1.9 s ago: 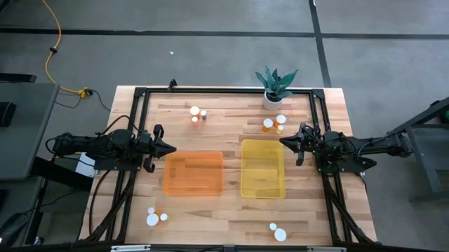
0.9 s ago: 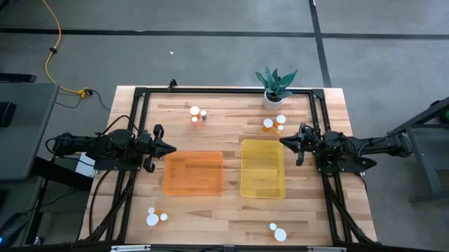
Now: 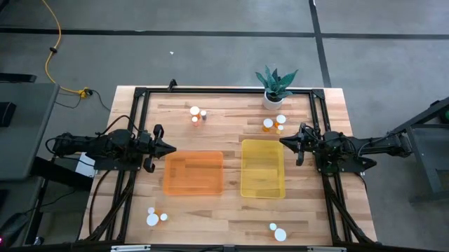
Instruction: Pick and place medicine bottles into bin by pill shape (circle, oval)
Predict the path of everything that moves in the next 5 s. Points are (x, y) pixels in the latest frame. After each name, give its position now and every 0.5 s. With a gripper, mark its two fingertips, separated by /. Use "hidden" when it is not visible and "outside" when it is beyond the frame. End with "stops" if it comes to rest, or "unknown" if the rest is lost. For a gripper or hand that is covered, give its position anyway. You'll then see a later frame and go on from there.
robot's right gripper: (279, 140)/(279, 140) (279, 140)/(279, 140) (279, 140)/(279, 140) (287, 125)/(287, 125) (269, 119)/(276, 114) (265, 122)/(273, 117) (263, 124)/(271, 119) (263, 125)/(271, 120) (273, 118)/(282, 113) (275, 120)/(285, 116) (278, 117)/(287, 114)

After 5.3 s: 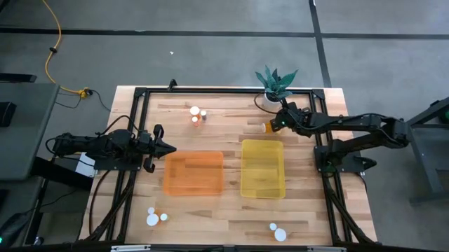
amber pill bottle with white cap: hidden hidden hidden hidden hidden (269, 132) hidden (257, 154) (255, 153) (251, 152) (249, 153)
robot's right gripper: (278, 117)/(288, 113) (276, 118)/(287, 115) (276, 120)/(287, 117) (278, 119)/(286, 117) (276, 114)/(284, 110) (265, 152)/(268, 144) (265, 156)/(268, 148) (258, 155)/(262, 148) (251, 152)/(256, 145) (248, 154)/(253, 147) (246, 155)/(250, 147)

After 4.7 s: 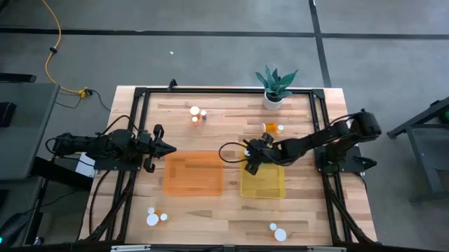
amber pill bottle with white cap: (270, 127) (270, 127) (270, 127) hidden (270, 127) (270, 127) (270, 127) (270, 127) (270, 127) (268, 126) (258, 131)
robot's right gripper: (245, 155)/(249, 148) (245, 155)/(250, 147) (246, 156)/(252, 144) (258, 141)/(262, 128) (264, 126)/(269, 115) (265, 131)/(266, 119) (266, 133)/(264, 122) (265, 133)/(264, 121) (264, 131)/(263, 122) (263, 126)/(262, 118) (254, 138)/(254, 129)

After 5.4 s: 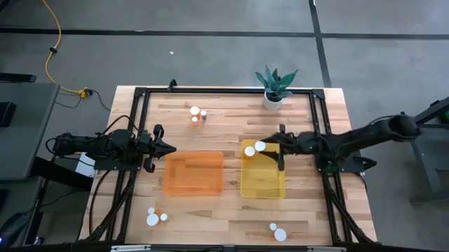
amber pill bottle with white cap: (260, 148) (262, 151) (260, 152) (260, 153) (260, 153) (260, 153) (260, 153) (266, 156) stops
robot's right gripper: (260, 152)/(260, 142) (262, 153)/(264, 145) (258, 155)/(261, 147) (258, 156)/(261, 148) (258, 156)/(261, 148) (259, 157)/(261, 148) (258, 158)/(261, 148) (258, 160)/(261, 148) (260, 159)/(261, 145) (278, 131)/(283, 116) (281, 121)/(286, 107)

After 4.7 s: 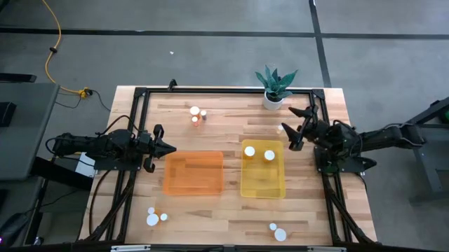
amber pill bottle with white cap: (196, 113) (196, 113) (196, 113) (196, 113) (196, 113) hidden hidden hidden hidden hidden (205, 115)
robot's left gripper: (176, 150)/(176, 150) (173, 145)/(173, 145) (181, 125)/(181, 125) (191, 92)/(192, 92) (191, 94)/(198, 98) (192, 100)/(201, 106) (191, 103)/(200, 110) (192, 105)/(200, 112) (191, 107)/(198, 113) (193, 105)/(198, 109) (192, 97)/(198, 102)
robot's right gripper: (282, 123)/(288, 108) (276, 122)/(282, 108) stops

